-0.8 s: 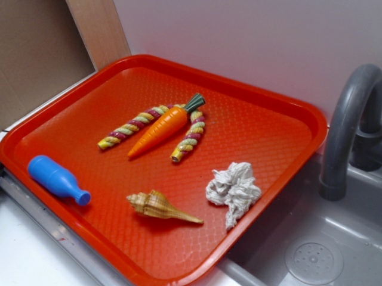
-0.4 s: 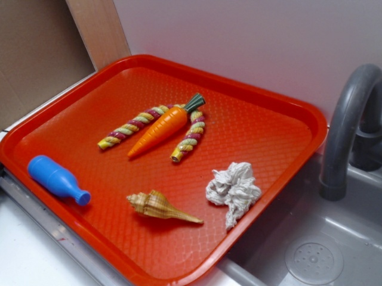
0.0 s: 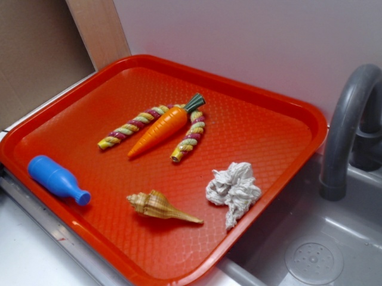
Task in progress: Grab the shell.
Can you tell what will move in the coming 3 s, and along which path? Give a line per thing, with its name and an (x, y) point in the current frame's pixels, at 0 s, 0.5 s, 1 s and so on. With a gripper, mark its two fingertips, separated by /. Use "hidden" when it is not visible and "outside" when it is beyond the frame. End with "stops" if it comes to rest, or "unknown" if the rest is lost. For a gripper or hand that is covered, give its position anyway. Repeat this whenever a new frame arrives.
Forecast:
tan spiral seashell: (159, 207) (159, 207) (159, 207) (159, 207) (157, 205) (153, 198) (149, 192)
robot's right gripper: outside (69, 34)/(61, 66) (143, 110)/(121, 147) (164, 170)/(134, 208) (173, 202)/(147, 241) (181, 211)/(164, 240) (154, 174)/(144, 203)

